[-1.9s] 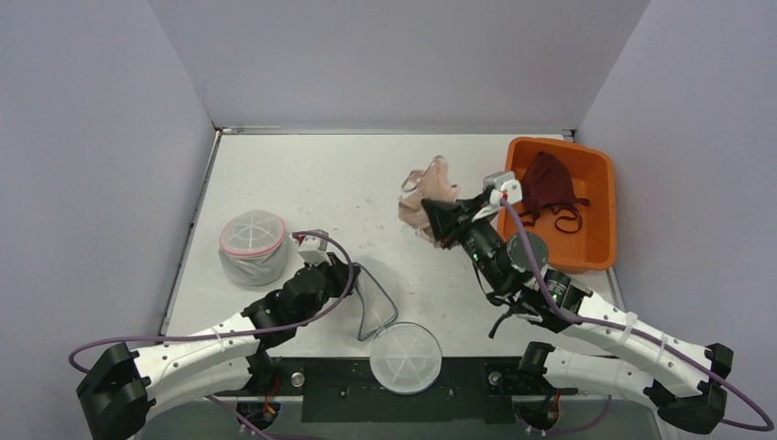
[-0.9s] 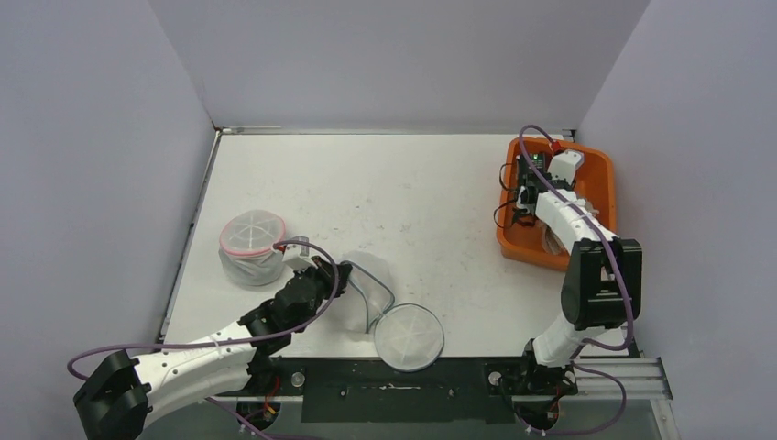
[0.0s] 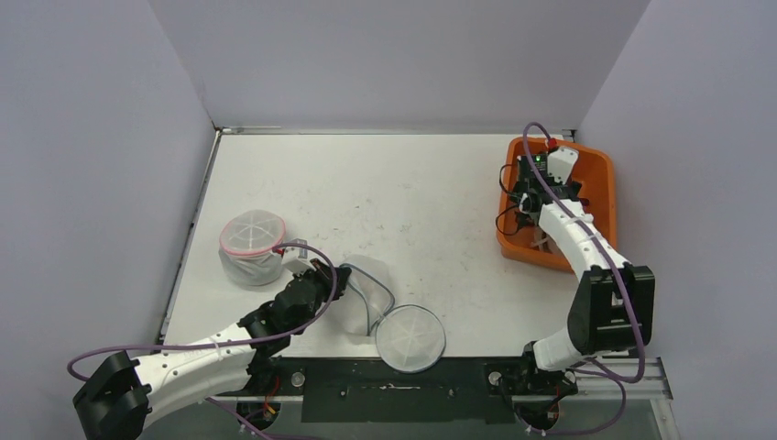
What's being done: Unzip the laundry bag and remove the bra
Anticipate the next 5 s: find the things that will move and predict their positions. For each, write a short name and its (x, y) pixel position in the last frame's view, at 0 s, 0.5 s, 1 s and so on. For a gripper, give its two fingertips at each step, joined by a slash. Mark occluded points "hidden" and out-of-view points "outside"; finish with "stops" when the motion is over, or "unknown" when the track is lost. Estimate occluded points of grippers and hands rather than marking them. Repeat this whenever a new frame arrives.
white mesh laundry bag with grey trim: (387, 314) (387, 315) (387, 316) (384, 313) (379, 308) (379, 312) (379, 312) (385, 300) (406, 246) (402, 265) (402, 264)
robot's left gripper: (347, 268)/(349, 267) (346, 270)/(347, 269) (344, 273)/(345, 273) (340, 268)/(341, 268) (331, 271)/(332, 271) (329, 276)/(331, 276) (329, 277)/(330, 276) (332, 281)/(334, 281) (357, 256)/(360, 255) (350, 274)/(369, 272) (348, 264)/(367, 263)
robot's right gripper: (528, 199)/(558, 212) (560, 223)/(565, 227) (533, 229)/(538, 232) (511, 183)/(539, 199) (430, 282)/(458, 283) (423, 311)/(448, 315) (427, 324)/(441, 325) (434, 290)/(438, 290) (449, 208)/(454, 208) (445, 234)/(450, 233) (439, 236)/(443, 236)

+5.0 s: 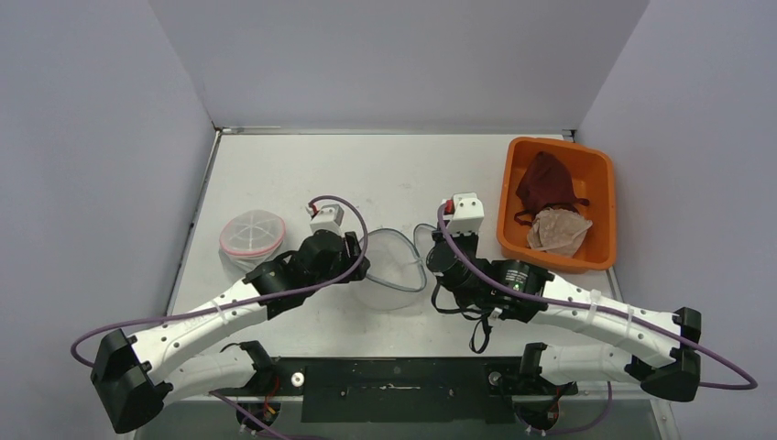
white mesh laundry bag with grey trim: (402, 264) (399, 264) (411, 228) (400, 256) (392, 266) (384, 268) stops
robot's left gripper: (349, 263)/(367, 262) (357, 264)/(359, 264) (376, 247)/(378, 246) (376, 262)/(378, 262) (370, 281)/(372, 280) (366, 279)/(367, 279) (356, 280)/(361, 279) (352, 280)/(357, 279) (345, 279)/(360, 274) (355, 268)/(372, 262) (365, 277)/(377, 271)
robot's right gripper: (438, 237)/(443, 236) (433, 234)/(438, 233) (449, 187)/(455, 187) (425, 219)/(430, 218) (399, 237)/(403, 236) (370, 250)/(375, 249) (364, 268)/(376, 264) (368, 258)/(396, 250) (397, 265)/(412, 261) (384, 271)/(399, 266) (383, 273)/(398, 268)

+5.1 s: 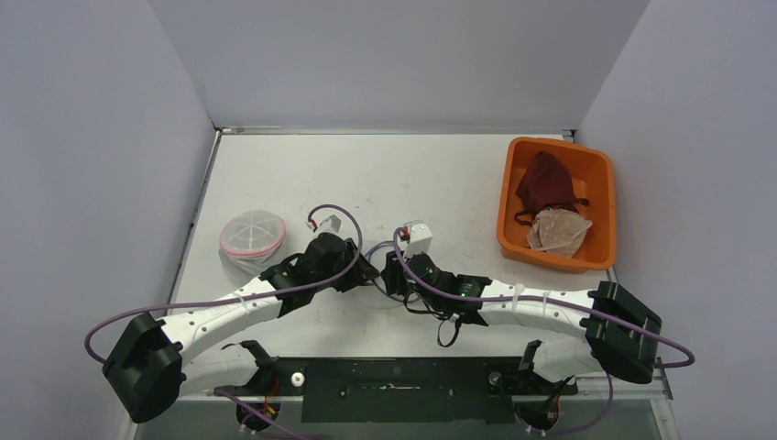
white mesh laundry bag with grey trim: (382, 273) (376, 271) (369, 264) (361, 256) (356, 252) (355, 251) (378, 251) (393, 255) (395, 250) (397, 257) (401, 261)
robot's left gripper: (368, 276)/(377, 272) (371, 265)/(372, 264) (358, 254)/(360, 253) (355, 245)/(356, 245) (352, 244)/(353, 244) (349, 243)/(350, 242) (350, 250)/(351, 249) (367, 247)/(369, 247) (365, 229)/(367, 229) (346, 225)/(368, 223) (351, 226)/(379, 226)
robot's right gripper: (382, 274)/(398, 268) (401, 251)/(426, 247) (408, 259)/(428, 261) (391, 257)/(405, 262) (388, 252)/(393, 257) (385, 247)/(386, 249) (408, 249)/(410, 250) (426, 266)/(429, 266) (420, 265)/(423, 265) (423, 271)/(426, 271) (429, 276)/(432, 275)

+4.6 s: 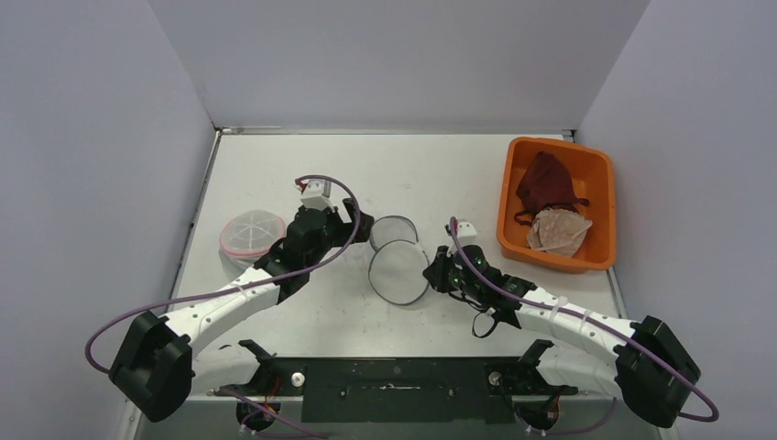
robot's left gripper: (342, 220)/(371, 217) (355, 229)/(380, 230) (374, 235)/(380, 235) (375, 240)/(376, 240) (371, 265)/(372, 265) (376, 266)/(377, 266) (374, 271)/(383, 268) (354, 275)/(375, 269) (362, 267)/(379, 258) (372, 260)/(382, 256) (377, 260)/(379, 259)
robot's right gripper: (425, 273)/(428, 272) (429, 276)/(432, 275) (429, 276)/(432, 275) (430, 259)/(432, 260) (438, 244)/(438, 244) (439, 248)/(440, 250) (434, 253)/(435, 254) (435, 253)/(436, 254) (436, 256)/(437, 257) stops

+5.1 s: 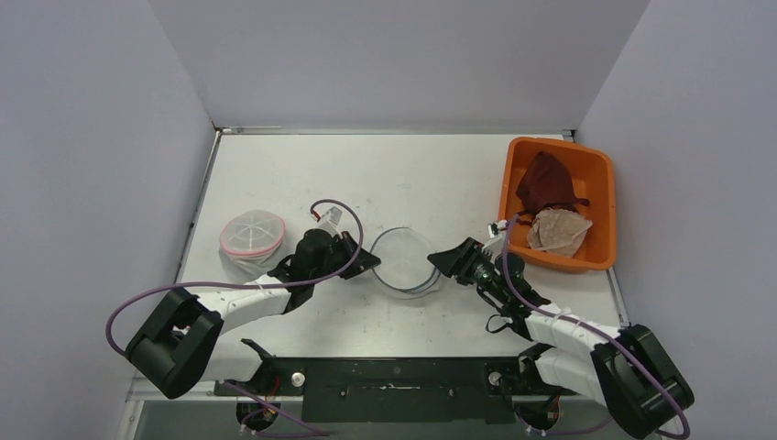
robot's left gripper: (377, 260)/(379, 259) (378, 260)/(380, 260) (376, 269)/(377, 268) (377, 274)/(378, 273) (377, 274)/(379, 273) (377, 273)/(378, 273) (374, 272)/(380, 270) (358, 260)/(371, 257) (391, 256)/(394, 256) (384, 261)/(386, 260) (383, 261)/(386, 261)
robot's right gripper: (429, 256)/(440, 260) (426, 247)/(448, 251) (419, 260)/(433, 263) (425, 270)/(436, 271) (421, 252)/(433, 250) (420, 288)/(426, 287) (422, 284)/(428, 284) stops

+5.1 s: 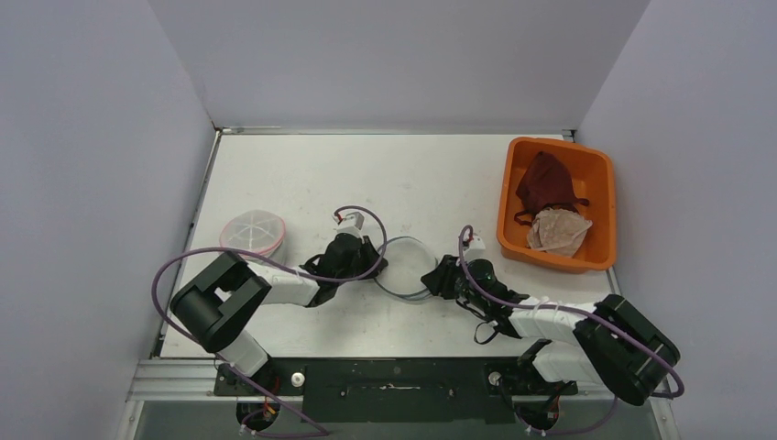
white mesh laundry bag with grey trim: (404, 269) (398, 267) (398, 266) (401, 267) (410, 248) (421, 223) (442, 178) (434, 161) (439, 159) stops
robot's left gripper: (383, 262)/(386, 261) (374, 265)/(385, 264) (374, 262)/(386, 260) (379, 269)/(391, 268) (382, 270)/(394, 269) (371, 255)/(384, 254) (342, 251)/(356, 249) (342, 264)/(357, 260) stops
robot's right gripper: (423, 278)/(432, 278) (421, 270)/(442, 269) (415, 268)/(442, 273) (415, 271)/(438, 282) (418, 275)/(424, 278) (424, 250)/(428, 252) (457, 184)/(460, 186) (444, 169)/(448, 171) (451, 167)/(454, 170) (449, 169)/(464, 179) (450, 171)/(472, 184)

